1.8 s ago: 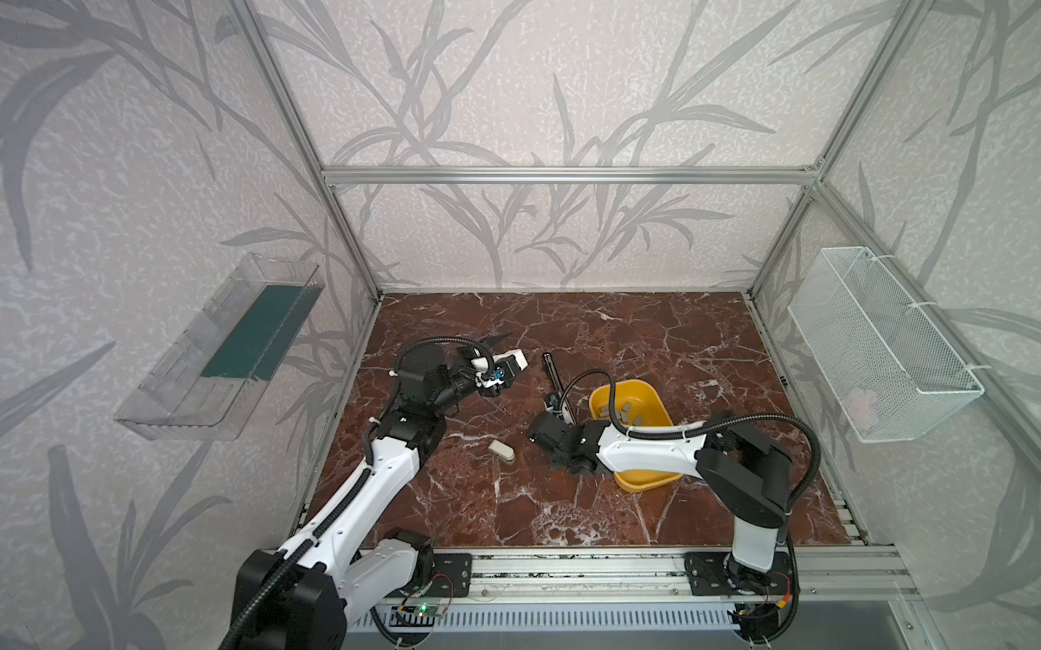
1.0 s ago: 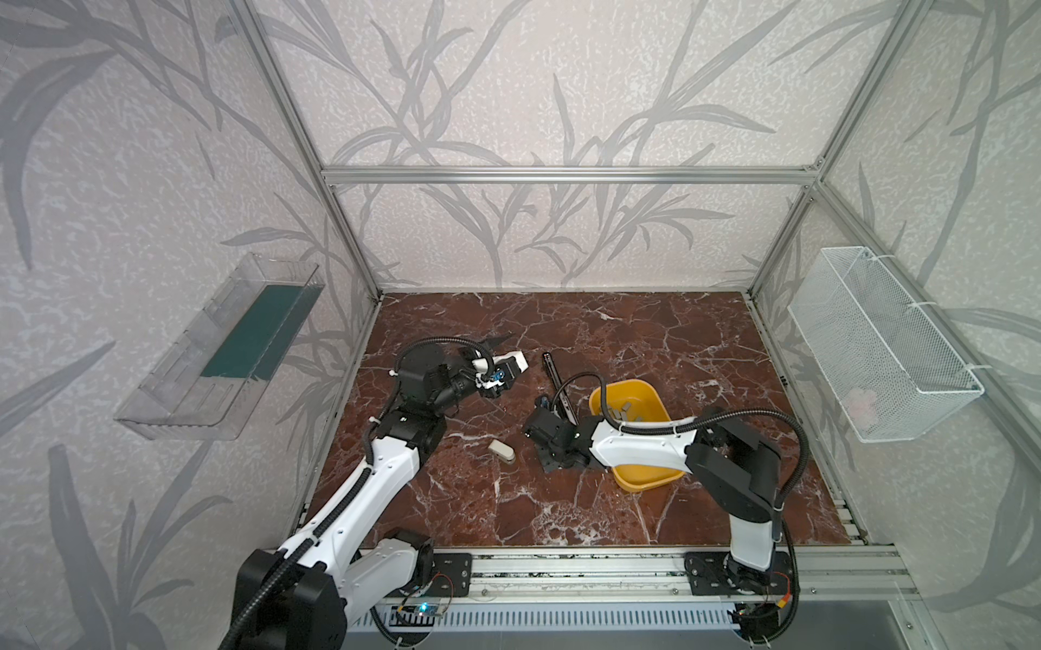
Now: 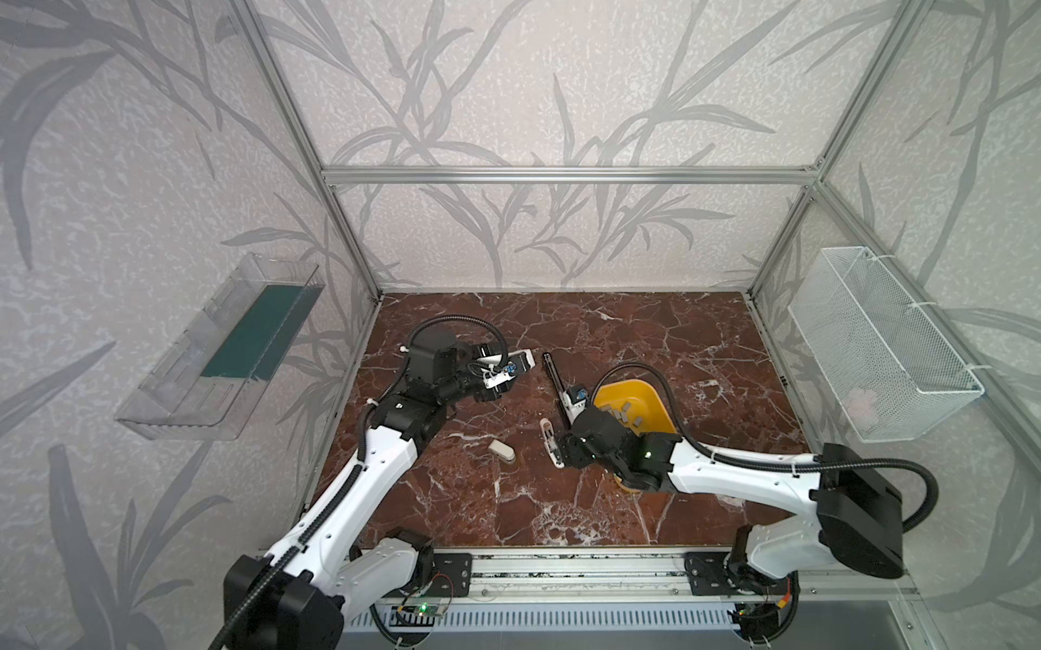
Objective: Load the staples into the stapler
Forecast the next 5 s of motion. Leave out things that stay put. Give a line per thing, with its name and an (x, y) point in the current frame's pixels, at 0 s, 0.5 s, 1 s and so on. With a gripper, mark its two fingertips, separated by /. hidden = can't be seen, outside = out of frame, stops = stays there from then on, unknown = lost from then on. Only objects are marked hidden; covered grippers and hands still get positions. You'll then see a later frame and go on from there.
robot's left gripper: (515, 345)/(522, 368) (519, 438)/(512, 459) (514, 444)/(505, 464) (515, 450)/(507, 467) (515, 451)/(510, 462) (515, 449)/(507, 464) (512, 452)/(509, 458) (534, 380)/(534, 388) (552, 383)/(552, 391) (561, 402)/(560, 411) (563, 413)/(562, 421)
robot's right gripper: (555, 435)/(584, 421) (567, 427)/(599, 413) (567, 429)/(599, 415) (565, 430)/(596, 416) (567, 427)/(598, 415) (568, 428)/(599, 415) (568, 428)/(599, 416) (584, 418)/(614, 409) (597, 414)/(626, 408) (583, 421)/(602, 410) (575, 430)/(590, 415)

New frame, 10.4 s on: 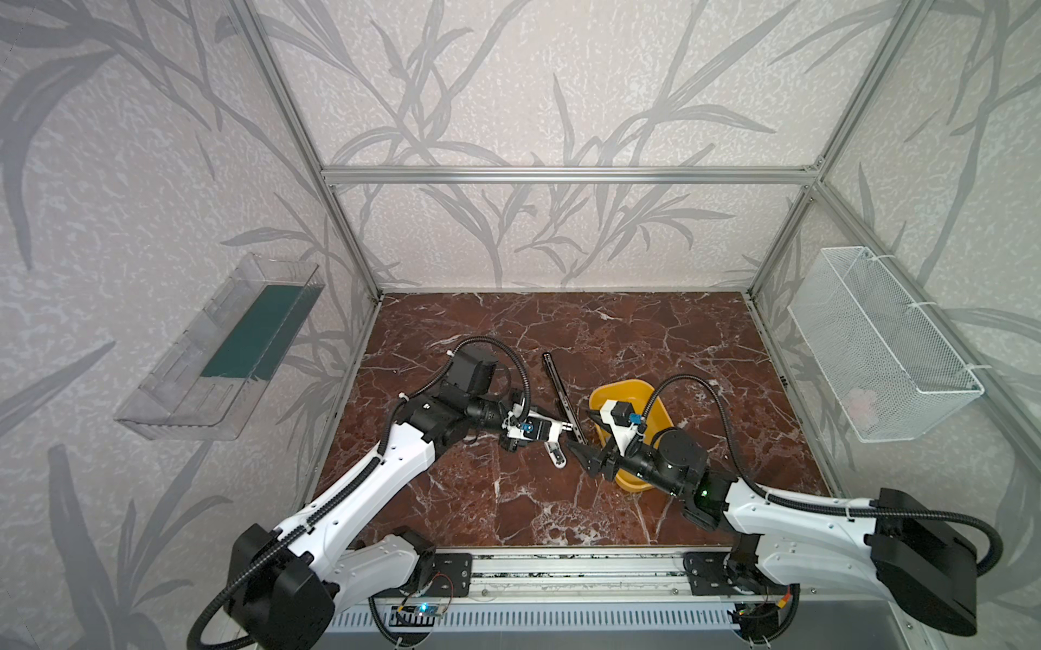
robot's left gripper: (564, 424)/(562, 433) (571, 437)/(568, 446) (572, 440)/(569, 449) (574, 442)/(571, 452) (574, 445)/(571, 455) (576, 421)/(571, 448) (543, 365)/(550, 391) (522, 338)/(535, 361) (518, 335)/(532, 357) stops
robot's right gripper: (565, 442)/(584, 414) (559, 450)/(575, 420) (557, 451)/(567, 430) (556, 453)/(565, 432) (553, 454)/(558, 439) (552, 447)/(557, 436) (547, 446)/(555, 438) (530, 458)/(540, 452) (526, 459)/(537, 455) (528, 465)/(538, 461) (530, 470)/(541, 467)

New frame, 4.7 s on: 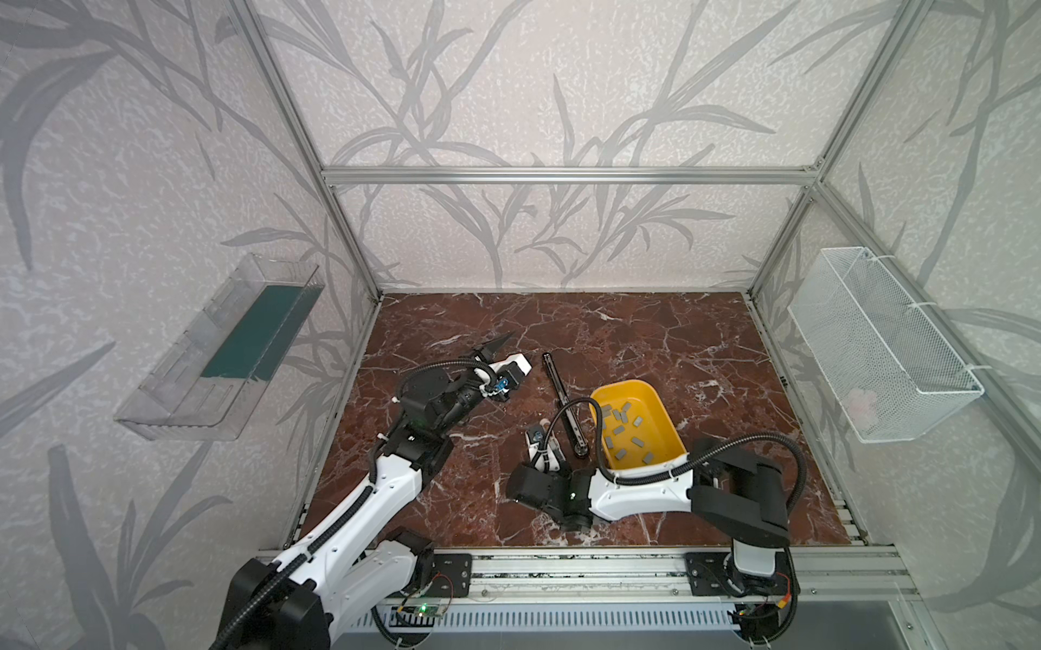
robot's left gripper: (513, 332)/(528, 354) (513, 333)/(528, 354) (514, 333)/(528, 355) (511, 330)/(528, 353) (462, 312)/(497, 309) (429, 420)/(468, 409) (427, 432)/(466, 422) stops
robot's right gripper: (530, 468)/(541, 464) (528, 472)/(543, 467) (526, 472)/(549, 463) (522, 465)/(545, 453) (578, 415)/(595, 409) (630, 444)/(633, 443) (633, 457)/(633, 457) (634, 476)/(634, 476) (627, 482)/(627, 482) (639, 461)/(639, 461) (627, 437)/(650, 437)

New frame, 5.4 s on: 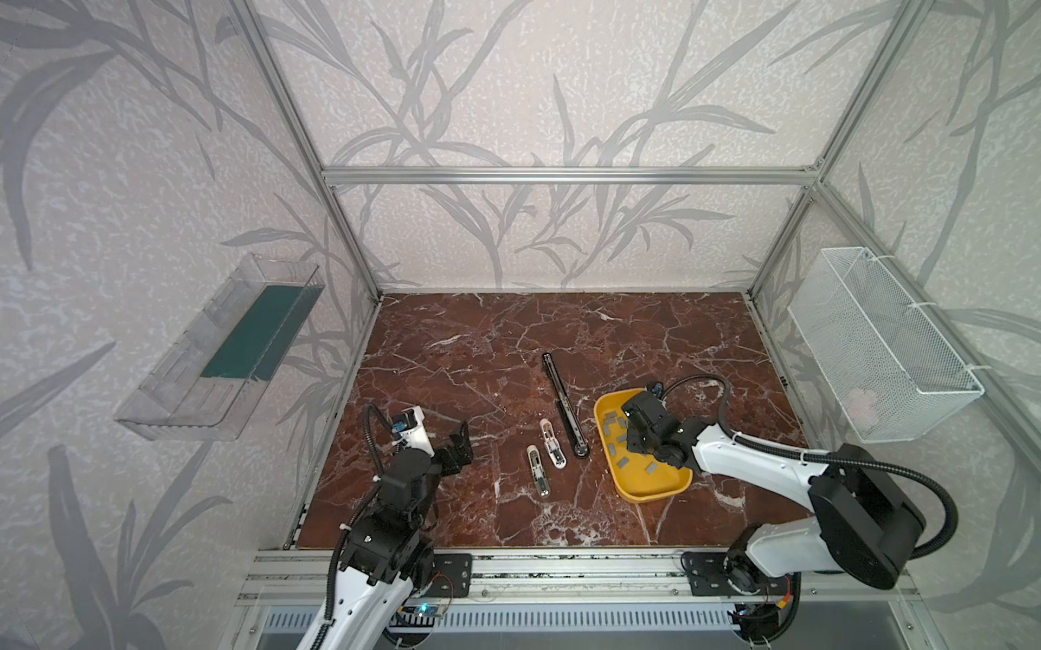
robot's left gripper: (429, 432)/(466, 423) (430, 432)/(466, 424) (430, 432)/(467, 424) (430, 432)/(467, 424) (430, 432)/(467, 424) (430, 432)/(467, 424) (430, 432)/(467, 424) (427, 426)/(465, 413) (440, 407)/(469, 388) (450, 401)/(479, 384) (451, 400)/(481, 383)
robot's right gripper: (633, 431)/(651, 433) (634, 428)/(650, 431) (636, 429)/(649, 431) (632, 424)/(642, 425) (636, 425)/(641, 425) (632, 421)/(640, 422) (633, 420)/(638, 421) (636, 422)/(641, 422) (629, 410)/(634, 409) (570, 431)/(574, 429) (546, 461)/(549, 458)

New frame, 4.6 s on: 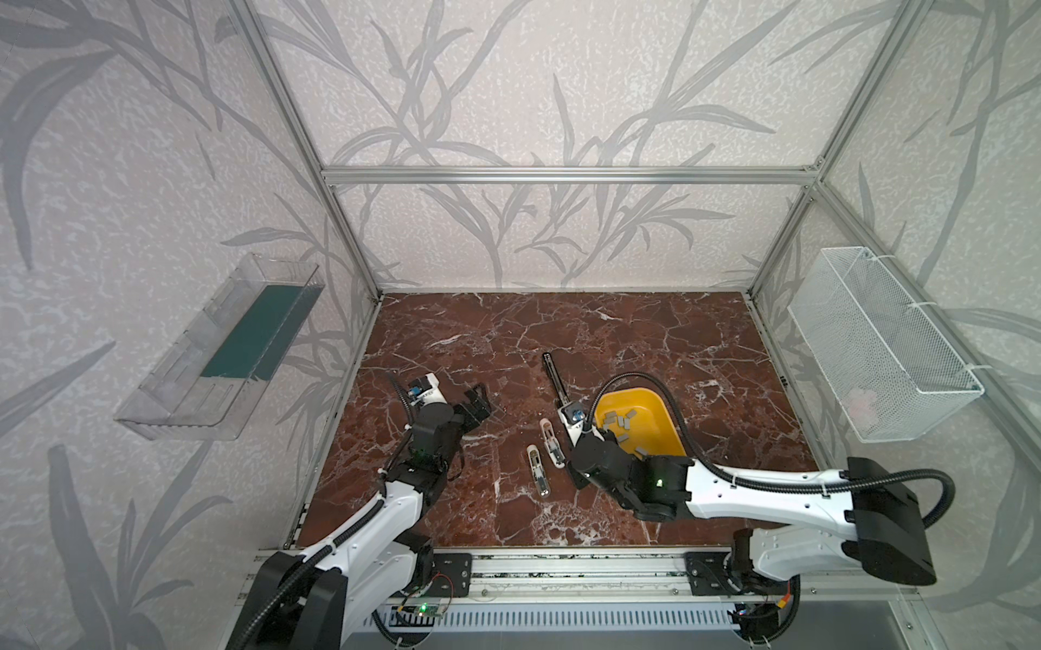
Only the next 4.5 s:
robot's right gripper: (565, 439)/(570, 436) (544, 465)/(547, 463) (541, 460)/(545, 458) (539, 471)/(543, 469) stops

